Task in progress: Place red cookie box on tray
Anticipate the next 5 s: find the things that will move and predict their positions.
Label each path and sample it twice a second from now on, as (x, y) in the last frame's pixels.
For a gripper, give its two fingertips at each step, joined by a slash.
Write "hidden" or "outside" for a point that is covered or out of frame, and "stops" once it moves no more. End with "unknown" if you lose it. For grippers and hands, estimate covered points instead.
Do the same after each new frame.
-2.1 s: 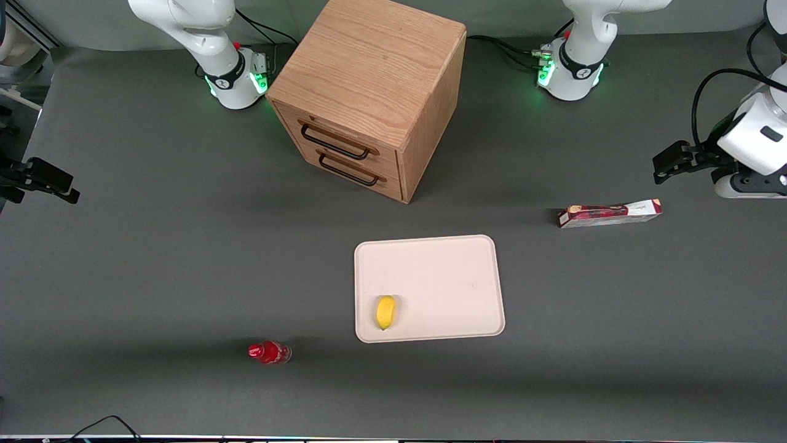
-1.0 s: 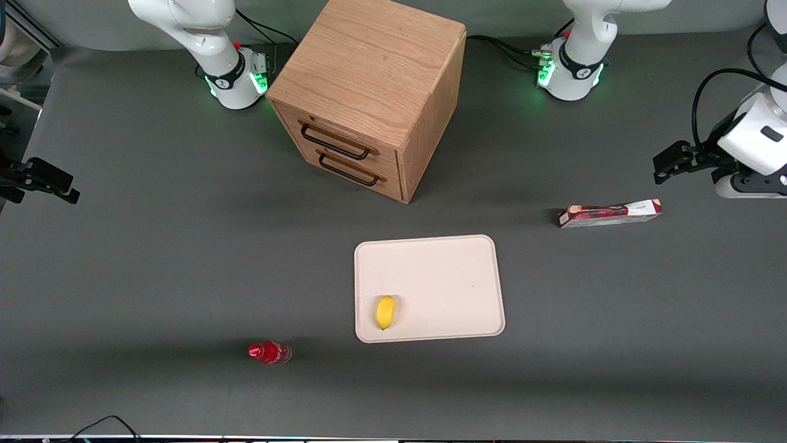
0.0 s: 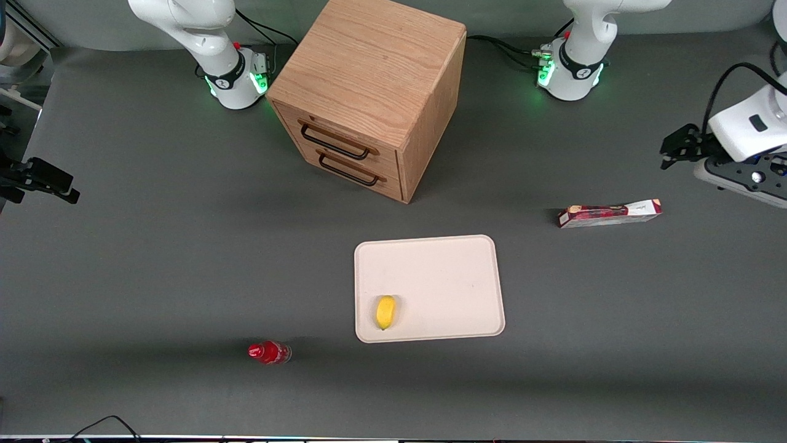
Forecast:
red cookie box: (610, 214) (610, 214) (610, 214) (610, 214) (610, 214) (610, 214) (610, 214) (610, 215) (617, 219) (646, 213) (677, 196)
gripper: (665, 166)/(718, 184) (685, 168)/(721, 203) (658, 182)/(679, 217) (630, 184)/(647, 216) (620, 199)/(632, 229) (614, 201)/(625, 231) (611, 200)/(621, 229) (610, 210)/(613, 219) (615, 217)/(616, 219) (656, 213)/(657, 215) (715, 179)/(717, 182)

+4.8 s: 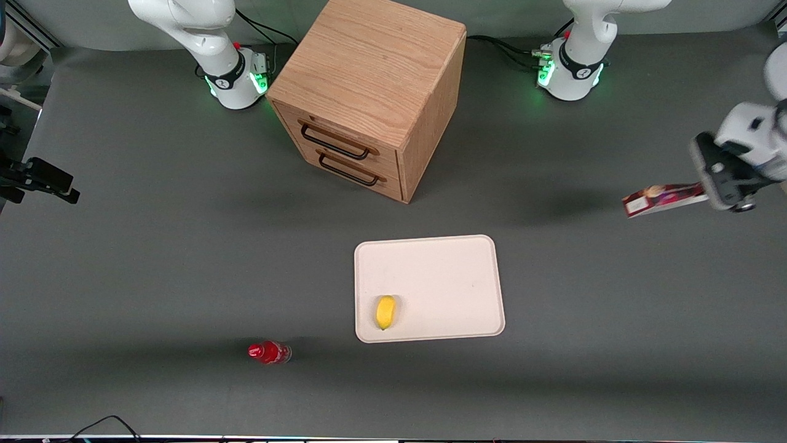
red cookie box: (675, 197) (680, 196) (618, 219) (554, 244) (497, 266) (481, 273) stops
gripper: (698, 189)/(699, 191) (704, 182)/(706, 185) (581, 207)/(584, 209) (521, 243)/(524, 243) (492, 261)/(494, 261) (479, 269)/(481, 269) (477, 271)/(479, 271) (464, 274)/(491, 271) (466, 276)/(501, 274) (559, 221)/(607, 226) (657, 165)/(711, 166)

